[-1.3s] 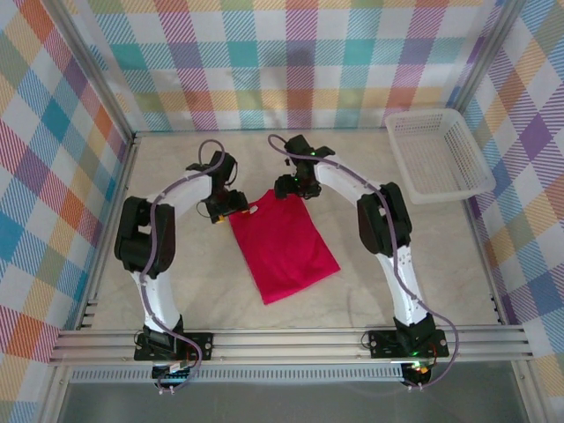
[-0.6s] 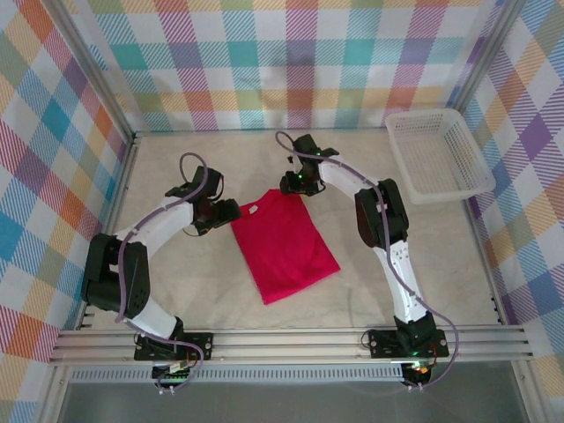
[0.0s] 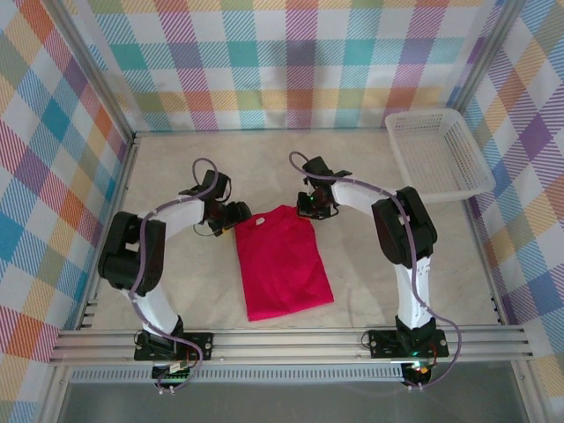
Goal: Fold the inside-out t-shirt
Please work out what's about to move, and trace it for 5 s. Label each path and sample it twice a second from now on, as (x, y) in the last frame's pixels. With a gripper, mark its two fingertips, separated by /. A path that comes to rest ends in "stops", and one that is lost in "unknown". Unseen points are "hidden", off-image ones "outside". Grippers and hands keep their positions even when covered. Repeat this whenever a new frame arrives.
red t-shirt: (282, 263) (282, 263) (283, 263) (284, 262) (285, 260) (286, 256) (281, 219) (281, 145) (281, 155) (280, 187) (279, 218)
robot's left gripper: (229, 228)/(246, 218) (235, 229)/(247, 219) (240, 227)/(257, 217) (244, 224)/(264, 217) (253, 224)/(261, 221) (255, 218)/(256, 217) (249, 192)/(249, 192) (250, 121)/(251, 121) (244, 234)/(244, 234) (252, 211)/(253, 211) (250, 209)/(250, 209)
robot's right gripper: (302, 214)/(303, 215) (304, 212)/(305, 213) (303, 212)/(304, 212) (304, 212)/(305, 212) (304, 212)/(305, 212) (302, 205)/(304, 205) (301, 180)/(303, 180) (304, 105)/(306, 105) (315, 228)/(316, 229) (312, 202)/(313, 202) (307, 198)/(308, 198)

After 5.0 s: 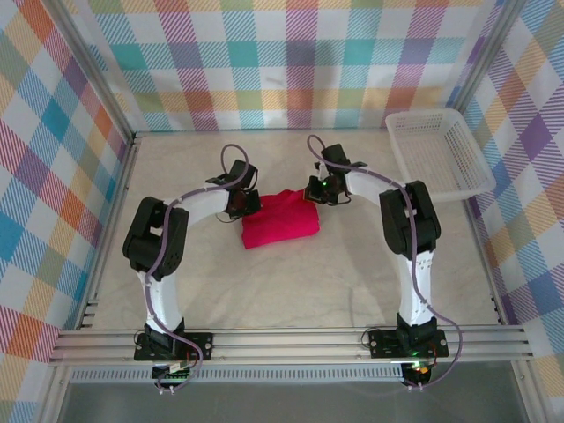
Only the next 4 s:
red t-shirt: (279, 218) (276, 217) (273, 212) (261, 183) (250, 167) stops
robot's left gripper: (250, 209)/(250, 209) (229, 197)/(243, 193) (250, 223)/(260, 218) (241, 184)/(251, 178) (222, 170)/(235, 161) (199, 164)/(227, 151) (183, 211)/(214, 206) (181, 217)/(212, 216) (182, 207)/(213, 206)
robot's right gripper: (308, 197)/(308, 198) (309, 185)/(320, 189) (297, 214)/(301, 218) (285, 182)/(290, 187) (274, 164)/(281, 170) (290, 150)/(311, 157) (361, 220)/(393, 214) (375, 208)/(406, 209) (380, 199)/(411, 202)

